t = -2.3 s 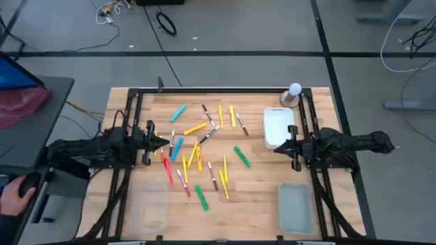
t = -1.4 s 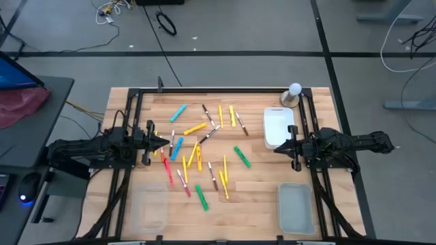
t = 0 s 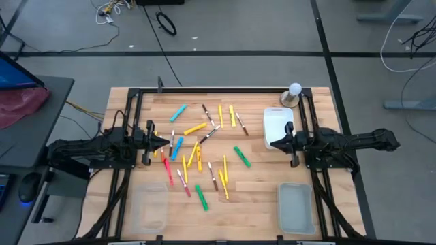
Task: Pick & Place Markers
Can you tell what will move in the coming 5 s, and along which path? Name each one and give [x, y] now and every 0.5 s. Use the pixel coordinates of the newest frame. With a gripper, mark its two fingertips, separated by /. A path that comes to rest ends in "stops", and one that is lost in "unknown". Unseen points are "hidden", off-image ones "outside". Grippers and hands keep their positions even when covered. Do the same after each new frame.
green highlighter: [242, 157] [242, 157] hidden hidden hidden hidden [236, 152] [252, 143] [271, 133] [277, 132] [281, 133]
robot's right gripper: [271, 145]/[271, 144] [278, 139]/[277, 138] [225, 153]/[225, 152] [229, 161]/[234, 152] [236, 157]/[242, 150] [240, 159]/[243, 155] [235, 157]/[237, 156] [267, 130]/[269, 129] [273, 132]/[275, 131] [273, 129]/[279, 128] [243, 114]/[248, 112]

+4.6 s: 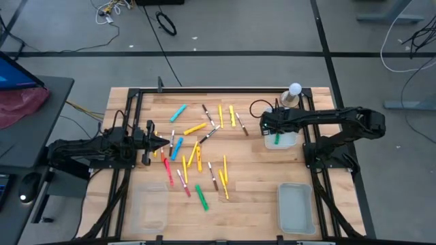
green highlighter: [278, 133] [282, 133] [285, 134] stops
brown and white marker: [242, 124] [242, 124] [242, 124] [242, 124] hidden hidden [242, 163] hidden [303, 212] [300, 206] [300, 209]
robot's right gripper: [274, 126]/[280, 125] [233, 115]/[236, 112] [218, 126]/[221, 123] [236, 129]/[243, 125] [240, 130]/[244, 127] [248, 128]/[249, 128] [238, 147]/[238, 147] [283, 220]/[284, 220] [304, 214]/[305, 214] [302, 209]/[303, 209] [299, 213]/[307, 212]

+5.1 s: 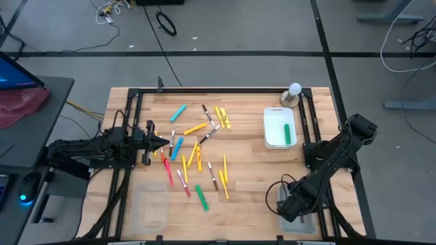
thin yellow marker: [192, 154] [192, 154] [192, 154] [192, 154] [192, 154] [192, 154] [192, 154] [193, 154] [194, 154] [191, 158] [175, 181]
robot's left gripper: [170, 142]/[170, 143] [170, 142]/[170, 143] [170, 142]/[170, 143] [169, 141]/[169, 142] [167, 133]/[167, 134] [178, 139]/[178, 140] [190, 150]/[193, 154] [189, 156]/[194, 161] [190, 153]/[194, 156] [192, 153]/[194, 154] [193, 164]/[194, 165]
robot's right gripper: [298, 215]/[307, 214] [268, 211]/[274, 210] [229, 161]/[233, 158] [227, 140]/[230, 136] [223, 146]/[225, 141] [223, 153]/[225, 148] [224, 158]/[226, 153] stops

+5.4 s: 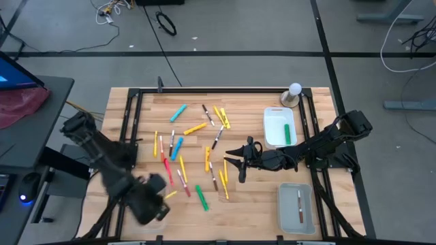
thin yellow marker: [163, 199] [155, 201] [152, 202] [156, 202] [159, 203] stops
robot's left gripper: [160, 201]/[162, 202] [144, 201]/[146, 202] [155, 205]/[158, 206] [157, 201]/[163, 204] [165, 194]/[170, 201] [178, 168]/[182, 175] [197, 167]/[199, 172] [194, 175]/[194, 176] [173, 164]/[172, 164] [173, 160]/[173, 161] [173, 159]/[173, 160]
robot's right gripper: [224, 158]/[226, 152] [224, 158]/[226, 152] [224, 158]/[226, 152] [224, 158]/[226, 152] [224, 158]/[226, 153] [224, 159]/[225, 154] [226, 165]/[229, 158] [226, 168]/[229, 159] [227, 165]/[231, 157] [222, 163]/[227, 157] [227, 158]/[228, 157]

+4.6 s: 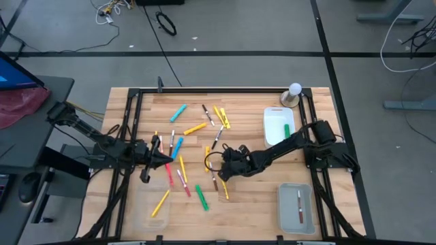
thin yellow marker: [225, 169] [218, 167] [211, 164] [204, 162] [204, 165] [182, 187] [155, 202] stops
robot's left gripper: [173, 160]/[173, 160] [173, 159]/[173, 160] [175, 164]/[175, 165] [197, 163]/[196, 176] [210, 164]/[211, 172] [195, 186]/[195, 188] [152, 208]/[154, 210] [149, 209]/[151, 211] [150, 209]/[152, 211] [146, 209]/[151, 214] [169, 201]/[170, 209]
robot's right gripper: [222, 163]/[228, 157] [228, 157]/[228, 156] [203, 155]/[203, 155] [199, 158]/[199, 157] [199, 162]/[199, 161] [204, 182]/[204, 173] [205, 182]/[205, 174] [215, 180]/[216, 173] [219, 182]/[220, 175] [220, 184]/[221, 177] [222, 185]/[222, 178]

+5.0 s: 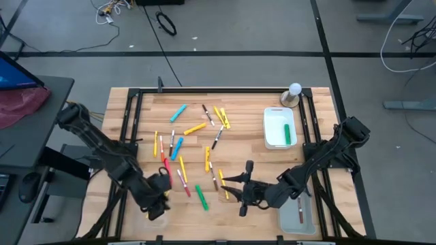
light yellow highlighter: [225, 118] [225, 118] [225, 118] [225, 118] [225, 126] [218, 156] [221, 159] [238, 146] [254, 134] hidden [283, 129]
black and white marker: [217, 137] [217, 137] [217, 137] [217, 138] [218, 139] [221, 141] [225, 143] [227, 144] [229, 146] stops
orange-yellow highlighter: [207, 159] [207, 159] [207, 159] [207, 159] [207, 159] [203, 158] [195, 158] [193, 158] [190, 157] stops
robot's left gripper: [169, 201]/[170, 209] [190, 165]/[189, 174] [180, 139]/[180, 147] stops
robot's right gripper: [222, 185]/[222, 178] [222, 160]/[224, 155] [224, 124]/[230, 119] [223, 120]/[227, 116] [228, 114]/[229, 113] [240, 138]/[241, 137] [223, 168]/[222, 159] [222, 161]/[222, 156] [225, 153]/[225, 151] [282, 132]/[283, 131] [278, 133]/[280, 133]

